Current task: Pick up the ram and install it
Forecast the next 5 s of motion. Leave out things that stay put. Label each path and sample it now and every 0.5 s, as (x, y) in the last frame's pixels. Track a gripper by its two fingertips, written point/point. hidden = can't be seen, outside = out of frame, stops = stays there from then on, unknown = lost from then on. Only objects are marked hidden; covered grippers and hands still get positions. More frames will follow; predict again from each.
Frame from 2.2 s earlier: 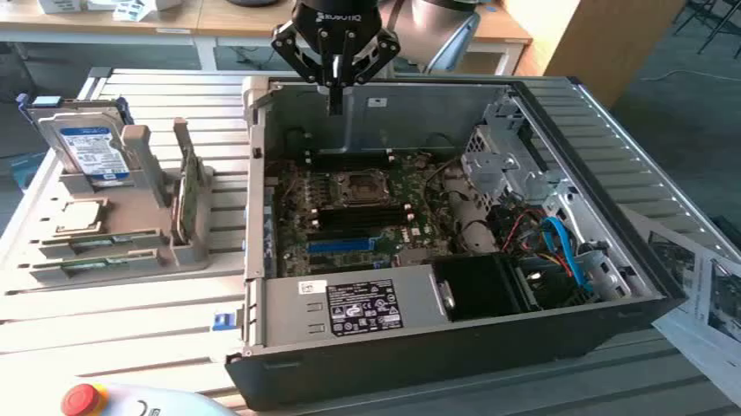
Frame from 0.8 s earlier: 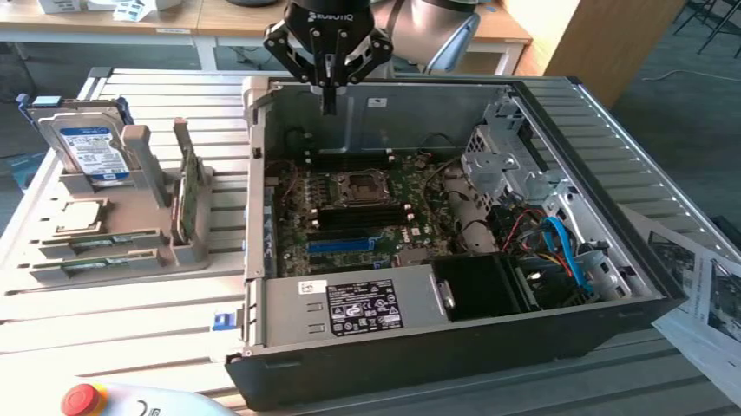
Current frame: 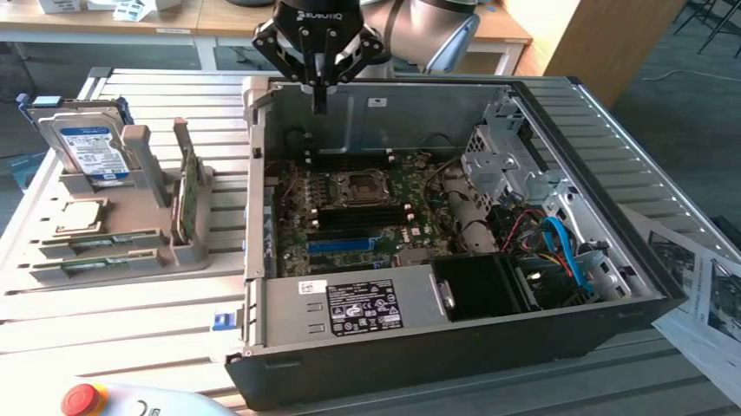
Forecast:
gripper: (318, 111)/(317, 111) (311, 110)/(310, 110) (302, 109)/(302, 109) (296, 108)/(296, 108) (289, 107)/(289, 107) (283, 106)/(282, 106) (276, 105)/(275, 105) (268, 104)/(268, 104) (262, 103)/(261, 103) (255, 102)/(255, 102) (250, 101)/(249, 101)

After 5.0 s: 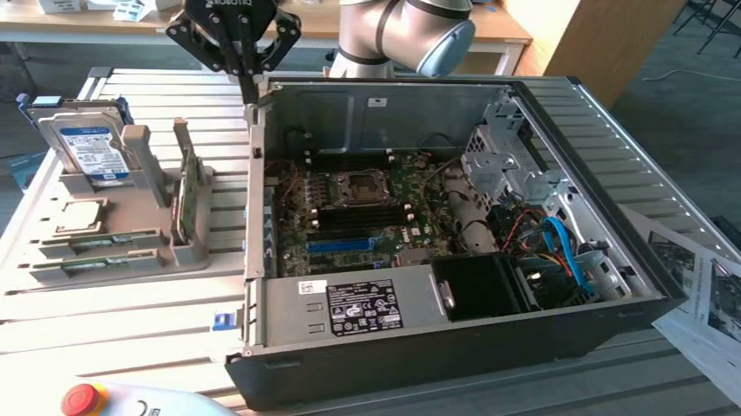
gripper: (250, 101)/(249, 101) (244, 100)/(244, 100) (238, 99)/(238, 99) (231, 98)/(231, 98) (225, 97)/(225, 97) (218, 96)/(217, 96) (217, 96)/(216, 96) (217, 96)/(216, 96) (215, 96)/(214, 96) (211, 97)/(210, 97) (208, 98)/(207, 98)

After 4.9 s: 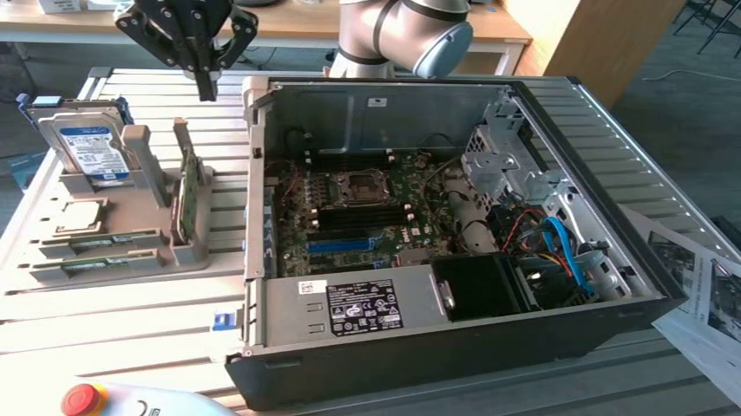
gripper: (208, 98)/(207, 98) (207, 98)/(207, 98) (206, 98)/(205, 98) (198, 95)/(197, 95) (186, 94)/(185, 94) (172, 94)/(171, 94) (158, 93)/(157, 93) (144, 92)/(143, 92) (131, 90)/(130, 90) (118, 89)/(117, 89) (103, 88)/(103, 88)

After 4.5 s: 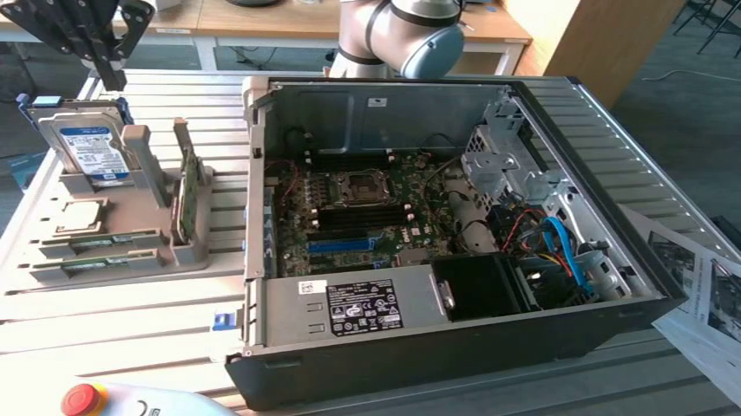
gripper: (118, 89)/(117, 89) (103, 88)/(103, 88) (88, 87)/(87, 87) (79, 87)/(79, 87) (79, 87)/(78, 87) (78, 87)/(78, 87) (76, 89)/(75, 89) (72, 92)/(72, 92) (70, 95)/(69, 95) (68, 97)/(68, 97) (66, 101)/(66, 101)

